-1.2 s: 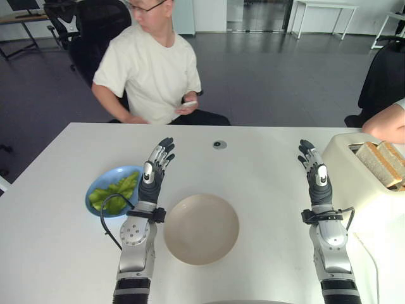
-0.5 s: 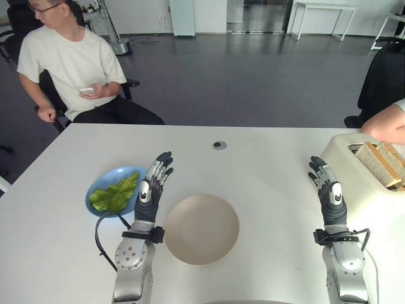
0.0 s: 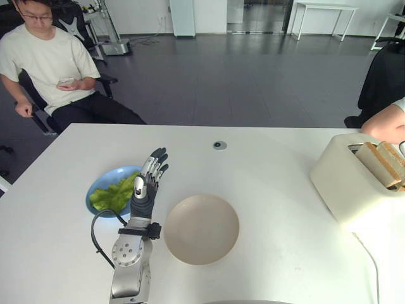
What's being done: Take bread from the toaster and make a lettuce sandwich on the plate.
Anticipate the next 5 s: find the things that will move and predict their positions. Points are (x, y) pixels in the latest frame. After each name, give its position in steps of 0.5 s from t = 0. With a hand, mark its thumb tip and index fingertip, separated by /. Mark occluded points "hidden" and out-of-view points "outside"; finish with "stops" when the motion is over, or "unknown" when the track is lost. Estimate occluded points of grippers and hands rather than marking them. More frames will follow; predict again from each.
white bread slice: (392, 167) (392, 167) (388, 126) (383, 85) (225, 185) (201, 225) (201, 228) stops
green lettuce leaf: (115, 193) (115, 193) (115, 193) (115, 193) (115, 193) (115, 193) (112, 192) (104, 189) (156, 166) (208, 224) (208, 226)
left robot hand: (139, 178)/(163, 149) (130, 180)/(153, 149) (128, 181)/(150, 150) (125, 182)/(147, 151) (124, 177)/(145, 147) (124, 173)/(129, 147) (121, 182)/(112, 160) (105, 199)/(101, 182) (149, 179)/(155, 151) (195, 233)/(204, 199) (194, 221)/(194, 182)
right robot hand: outside outside outside outside (240, 178)/(237, 157) (222, 194)/(216, 177) (257, 171)/(241, 150) (302, 174)/(275, 156) (312, 165)/(285, 146) (397, 122)/(404, 125) (383, 175)/(399, 163)
human hand on the left: (31, 110)/(29, 116) (65, 82)/(70, 85) (51, 90)/(57, 95) (36, 98)/(44, 104) (37, 103)/(37, 109) (38, 104)/(37, 110) (51, 104)/(52, 109) (68, 91)/(76, 93) (72, 91)/(77, 99) stops
human hand on the right: (70, 81)/(58, 87) (69, 80)/(65, 86) (64, 82)/(57, 90) (59, 84)/(49, 94) (56, 83)/(47, 91) (61, 81)/(52, 89) (64, 83)/(57, 91) (71, 87)/(66, 94) stops

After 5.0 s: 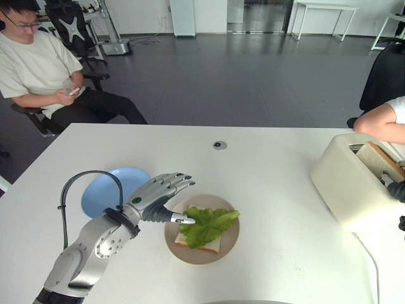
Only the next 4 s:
white bread slice: (201, 228) (201, 228) (201, 228) (201, 228) (201, 228) (201, 228) (206, 202) (213, 160) (213, 161)
white bread slice: (379, 168) (327, 135) (252, 169) (198, 220) (197, 227) (197, 227) (202, 201) (211, 157) (211, 158)
green lettuce leaf: (208, 226) (208, 226) (208, 226) (208, 226) (208, 226) (208, 226) (213, 200) (221, 157) (221, 158)
beige plate: (201, 229) (201, 229) (201, 229) (201, 229) (201, 229) (201, 229) (206, 203) (215, 160) (215, 161)
left robot hand: (194, 221)/(194, 182) (163, 183)/(166, 148) (146, 167)/(152, 136) (144, 167)/(151, 139) (150, 197)/(158, 173) (158, 267)/(167, 253) (177, 255)/(184, 246) (204, 189)/(206, 181) (159, 172)/(174, 141)
right robot hand: (383, 175)/(399, 163) (341, 137)/(357, 111) (268, 163)/(274, 139) (214, 192)/(209, 177) (218, 201)/(209, 191) (215, 267)/(209, 264) (215, 253)/(212, 249) (218, 184)/(216, 176) (289, 172)/(284, 136)
human hand on the left: (68, 91)/(75, 97) (70, 91)/(75, 97) (69, 90)/(75, 97) (68, 90)/(75, 96) (68, 91)/(75, 96) (68, 92)/(75, 98) (68, 92)/(75, 97) (67, 89)/(74, 93) (72, 113)/(78, 118)
human hand on the right: (73, 87)/(68, 94) (73, 87)/(68, 94) (72, 87)/(68, 94) (72, 86)/(68, 93) (72, 87)/(68, 94) (73, 88)/(69, 95) (72, 86)/(68, 94) (71, 82)/(66, 91) (92, 85)/(88, 94)

